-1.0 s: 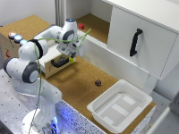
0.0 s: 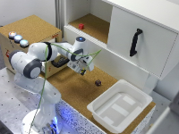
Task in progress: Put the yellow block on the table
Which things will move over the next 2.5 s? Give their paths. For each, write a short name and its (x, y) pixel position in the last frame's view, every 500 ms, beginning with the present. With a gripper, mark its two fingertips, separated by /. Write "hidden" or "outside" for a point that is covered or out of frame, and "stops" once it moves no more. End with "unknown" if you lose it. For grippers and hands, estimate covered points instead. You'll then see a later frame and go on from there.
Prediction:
yellow block: (83, 71) (86, 75) (88, 77) stops
gripper: (85, 70)/(83, 68) (89, 73)/(86, 71) (91, 74)/(88, 72) (92, 74)/(88, 70) (91, 69)/(85, 64) (88, 64)/(81, 59)

